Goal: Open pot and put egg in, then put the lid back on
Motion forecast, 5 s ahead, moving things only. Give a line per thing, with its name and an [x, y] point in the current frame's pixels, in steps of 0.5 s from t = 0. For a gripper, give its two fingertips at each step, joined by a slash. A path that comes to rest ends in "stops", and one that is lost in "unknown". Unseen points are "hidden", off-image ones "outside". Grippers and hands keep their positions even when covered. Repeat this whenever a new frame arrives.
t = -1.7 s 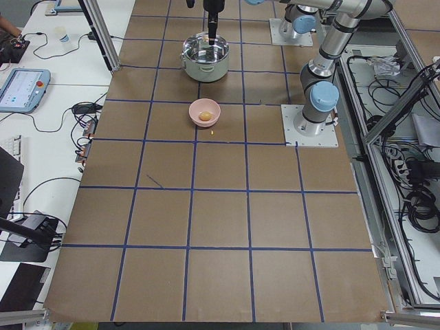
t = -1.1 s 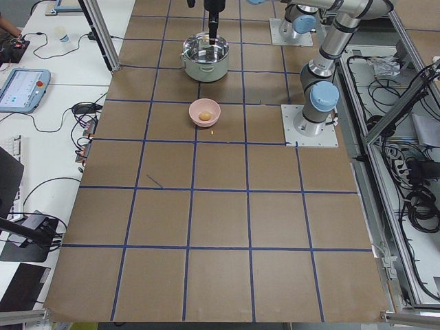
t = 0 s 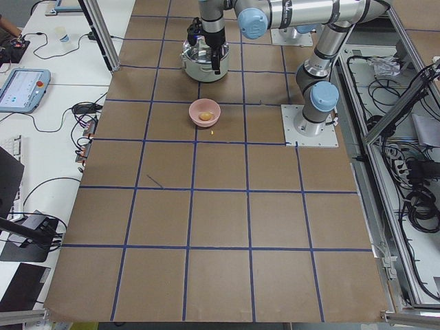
glass pot lid: [206, 47] [206, 47] [206, 47] [206, 47] [206, 47] [205, 41] [205, 35] [207, 25] [209, 13] [211, 1] [211, 0]
robot's left gripper: [218, 74]/[219, 59] [214, 96]/[215, 81] [210, 104]/[211, 90] [208, 107]/[210, 93] [206, 112]/[207, 98] [209, 120]/[208, 107] stops
robot's right gripper: outside [200, 19]/[200, 10] [201, 41]/[201, 31] [203, 45]/[203, 35] [206, 47]/[205, 38] [206, 46]/[206, 40] [205, 38]/[205, 32] [206, 0]/outside outside stops

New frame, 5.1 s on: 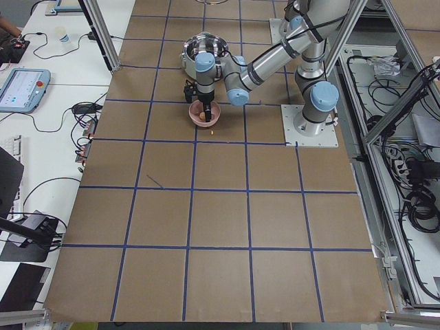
brown egg: [205, 116] [204, 116] [204, 116] [205, 116] [205, 116] [205, 116] [205, 116] [204, 116] [203, 115] [200, 104] [198, 85]
robot's left gripper: [208, 122]/[206, 109] [208, 122]/[206, 109] [205, 123]/[203, 110] [206, 124]/[205, 110] [207, 124]/[205, 111] [207, 124]/[205, 112] [206, 123]/[205, 115] [205, 122]/[204, 115] [202, 120]/[201, 113] [202, 113]/[201, 106] [198, 94]/[197, 87]

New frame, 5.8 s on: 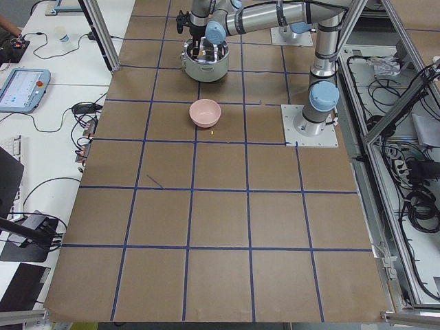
brown egg: [195, 54] [199, 55] [202, 57] [205, 59] hidden hidden hidden hidden hidden hidden hidden
robot's left gripper: [195, 59]/[195, 52] [194, 59]/[195, 53] [197, 61]/[199, 55] [201, 63]/[202, 58] [198, 63]/[201, 54] [193, 57]/[196, 45] [197, 57]/[199, 45] [209, 48]/[211, 36] [208, 54]/[209, 40] [205, 56]/[205, 42] [209, 55]/[209, 41]
robot's right gripper: outside outside outside outside outside outside [205, 15]/[205, 10] [206, 36]/[206, 31] [205, 41]/[206, 35] [204, 42]/[205, 37] [203, 45]/[204, 40]

